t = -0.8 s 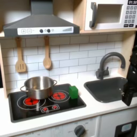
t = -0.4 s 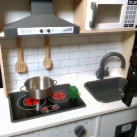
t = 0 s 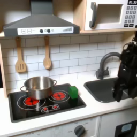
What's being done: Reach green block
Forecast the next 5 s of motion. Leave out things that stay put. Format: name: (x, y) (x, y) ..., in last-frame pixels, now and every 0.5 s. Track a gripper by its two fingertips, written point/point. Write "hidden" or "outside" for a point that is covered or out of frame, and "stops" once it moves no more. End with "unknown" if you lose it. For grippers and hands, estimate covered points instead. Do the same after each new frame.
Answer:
gripper: (118, 99)/(130, 96) (106, 95)/(118, 92) (98, 91)/(110, 88) (90, 87)/(101, 85) (84, 84)/(95, 82) (80, 83)/(90, 81) (76, 83)/(86, 81) (73, 84)/(83, 83) (70, 87)/(80, 85) (70, 89)/(80, 87) (69, 92)/(79, 90)

